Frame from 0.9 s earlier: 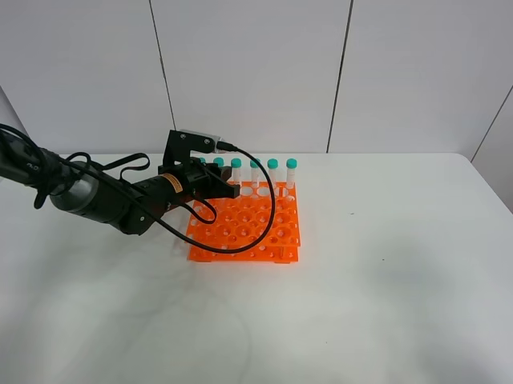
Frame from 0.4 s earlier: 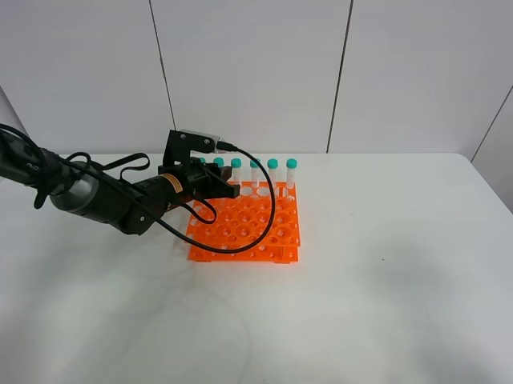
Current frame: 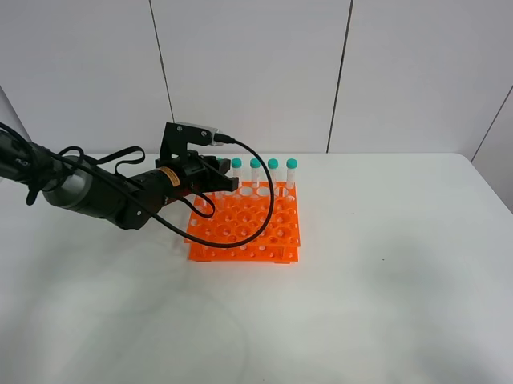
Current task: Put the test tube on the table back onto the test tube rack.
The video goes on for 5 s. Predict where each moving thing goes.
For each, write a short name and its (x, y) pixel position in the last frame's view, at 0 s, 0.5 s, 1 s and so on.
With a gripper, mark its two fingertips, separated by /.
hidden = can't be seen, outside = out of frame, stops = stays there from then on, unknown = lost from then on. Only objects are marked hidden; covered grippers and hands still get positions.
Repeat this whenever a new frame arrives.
black robot gripper: (237, 184)/(229, 165) (233, 169)/(225, 150) (196, 153)/(187, 139) (146, 160)/(130, 150) (112, 189)/(108, 176) (86, 219)/(89, 206) (45, 249)/(52, 238) outside outside outside outside

